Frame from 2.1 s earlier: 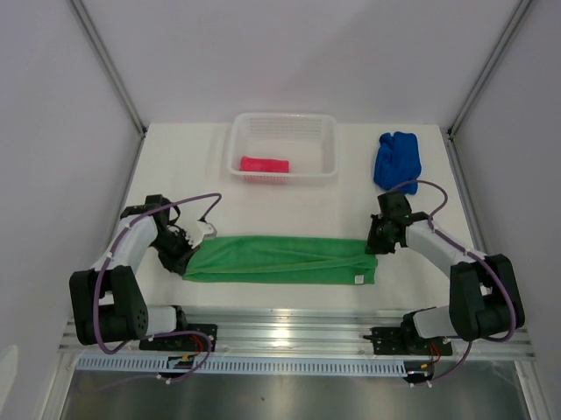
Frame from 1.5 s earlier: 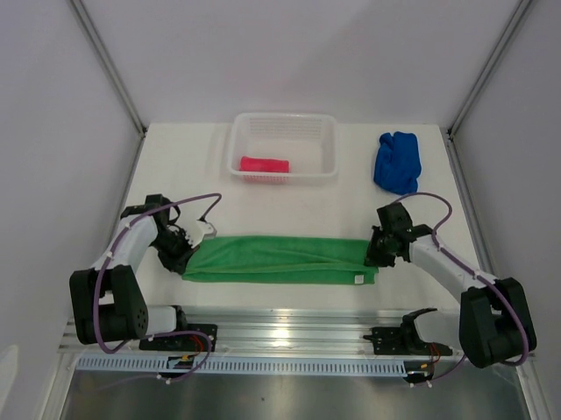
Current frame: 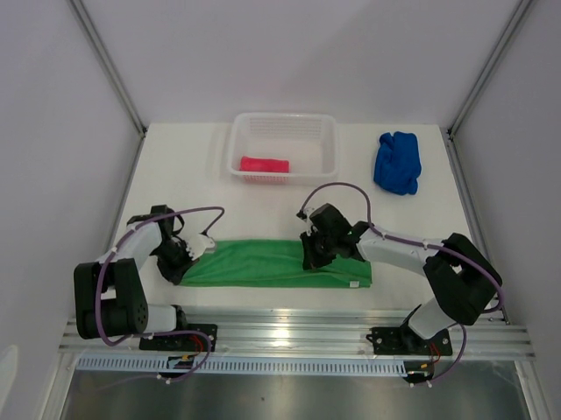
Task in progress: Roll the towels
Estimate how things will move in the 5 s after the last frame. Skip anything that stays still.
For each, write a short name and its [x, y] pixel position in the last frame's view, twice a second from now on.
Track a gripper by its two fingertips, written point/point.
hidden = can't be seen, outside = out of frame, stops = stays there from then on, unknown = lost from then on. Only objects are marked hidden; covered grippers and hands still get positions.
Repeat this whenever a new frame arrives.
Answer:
green towel: [275, 263] [275, 263] [274, 263] [274, 263] [273, 263] [274, 256] [272, 236] stops
robot's left gripper: [178, 283]/[178, 283] [177, 282]/[177, 282] [175, 255]/[182, 269] [171, 232]/[184, 237] [178, 243]/[186, 245] [185, 235]/[185, 235] [179, 215]/[185, 216] [169, 209]/[179, 214] [174, 240]/[180, 252] [177, 249]/[180, 254] [178, 253]/[178, 253]
robot's right gripper: [304, 267]/[304, 267] [313, 284]/[313, 284] [322, 246]/[330, 246] [360, 241]/[370, 243] [359, 246]/[369, 249] [365, 239]/[365, 239] [363, 219]/[371, 222] [366, 223]/[374, 225] [360, 246]/[369, 252] [357, 247]/[365, 253] [366, 253]/[366, 253]

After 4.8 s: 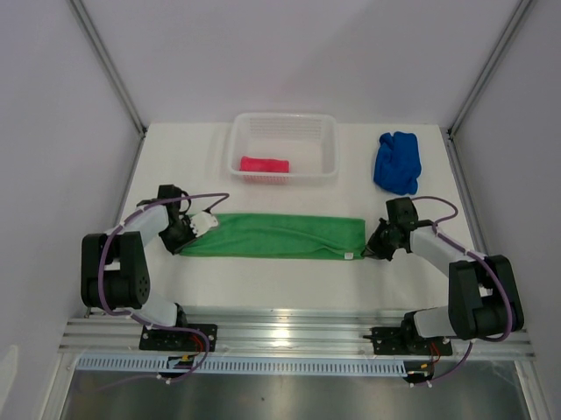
robot's left gripper: [179, 252]/[179, 252] [177, 255]/[177, 255] [177, 250]/[177, 250] [177, 250]/[177, 250] [176, 250]/[176, 250] [173, 250]/[173, 250] [171, 252]/[173, 257] [168, 246]/[173, 255] [184, 252]/[189, 258] [182, 251]/[188, 257] [190, 234]/[197, 240]
robot's right gripper: [363, 253]/[363, 253] [365, 246]/[368, 248] [355, 245]/[360, 236] [355, 260]/[357, 248] [355, 256]/[355, 255] [363, 253]/[363, 253] [358, 265]/[359, 256] [353, 238]/[356, 231] [347, 229]/[347, 229] [352, 220]/[352, 220] [349, 233]/[349, 233]

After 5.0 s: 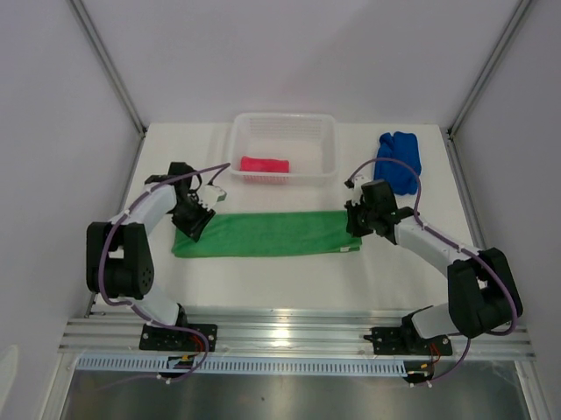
green towel: [268, 234] [268, 234] [268, 234] [268, 234] [268, 234] [268, 234] [281, 236] [308, 236] stops
robot's left gripper: [190, 234]/[197, 240] [181, 239]/[189, 243] [181, 243]/[189, 247] [182, 229]/[191, 233] [178, 232]/[187, 235] [176, 231]/[186, 235] [178, 235]/[187, 238] [191, 232]/[200, 234] [213, 210]/[223, 214] [226, 215]/[226, 215] [220, 210]/[220, 210]
robot's right gripper: [348, 229]/[348, 229] [355, 247]/[355, 247] [362, 239]/[362, 239] [358, 222]/[366, 224] [352, 222]/[360, 224] [353, 222]/[353, 222] [368, 225]/[368, 225] [396, 226]/[396, 226] [394, 223]/[394, 223] stops

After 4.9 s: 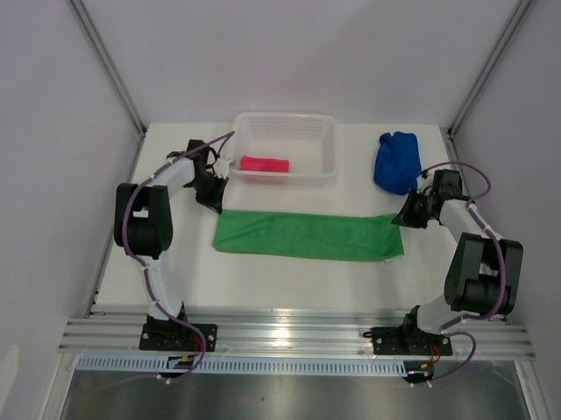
green towel: [309, 236] [301, 235] [293, 234] [284, 233] [275, 232] [266, 232] [262, 232] stops
robot's left gripper: [221, 212]/[221, 212] [219, 212]/[221, 213] [213, 210]/[221, 213] [215, 221]/[222, 223] [219, 224]/[225, 226] [219, 225]/[226, 227] [214, 221]/[222, 223] [209, 219]/[218, 221] [236, 216]/[244, 222] [239, 221]/[248, 229] [231, 235]/[240, 243]
robot's right gripper: [394, 222]/[394, 222] [395, 219]/[395, 219] [383, 219]/[383, 219] [326, 211]/[326, 211] [267, 215]/[267, 215] [240, 206]/[240, 206] [238, 211]/[239, 212] [227, 212]/[237, 216] [284, 215]/[296, 216] [308, 225]/[320, 227] [301, 218]/[311, 221]

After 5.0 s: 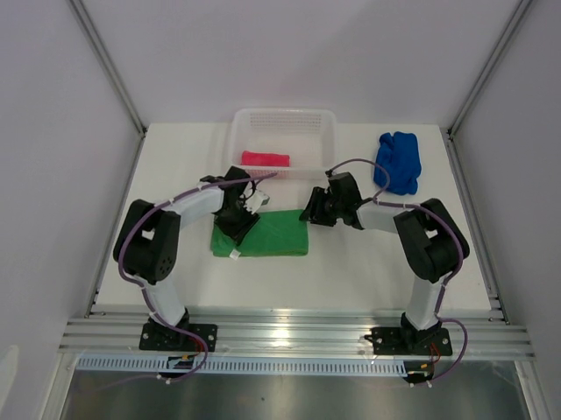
green towel: [260, 234] [260, 234] [260, 234] [260, 234] [260, 234] [259, 234] [255, 236] [249, 238] stops
robot's left gripper: [230, 235]/[240, 244] [225, 234]/[235, 243] [217, 231]/[230, 236] [217, 234]/[231, 237] [225, 242]/[226, 243] [224, 241]/[224, 241] [218, 241]/[218, 241] [206, 254]/[208, 254] [191, 232]/[203, 233] [200, 226]/[208, 227] [208, 226]/[208, 226]
robot's right gripper: [301, 218]/[311, 221] [296, 216]/[306, 219] [294, 216]/[304, 220] [293, 217]/[303, 220] [293, 217]/[303, 220] [294, 215]/[302, 218] [299, 217]/[300, 217] [294, 216]/[303, 219] [291, 221]/[301, 222] [286, 244]/[296, 244] [284, 251]/[293, 251]

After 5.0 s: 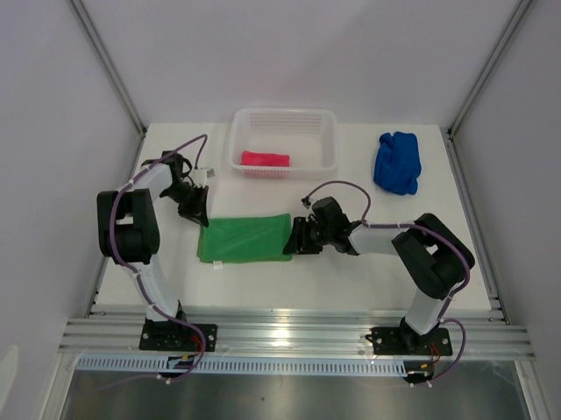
green towel: [245, 239] [248, 240] [247, 240] [248, 241] [250, 247] [251, 249] [251, 249] [251, 249] [251, 249] [277, 255] [296, 254]
robot's left gripper: [208, 225]/[208, 225] [207, 219]/[207, 219] [201, 220]/[209, 221] [206, 243]/[214, 246] [201, 250]/[209, 253] [191, 230]/[202, 233] [181, 247]/[193, 248] [180, 250]/[192, 250] [179, 251]/[191, 252] [178, 249]/[187, 250] [204, 240]/[211, 246]
robot's right gripper: [284, 252]/[292, 252] [291, 257]/[292, 257] [291, 244]/[299, 245] [288, 223]/[296, 225] [294, 230]/[294, 230] [307, 248]/[319, 247] [236, 213]/[244, 203] [222, 230]/[230, 220] [223, 228]/[223, 228] [265, 220]/[265, 220] [304, 217]/[308, 218]

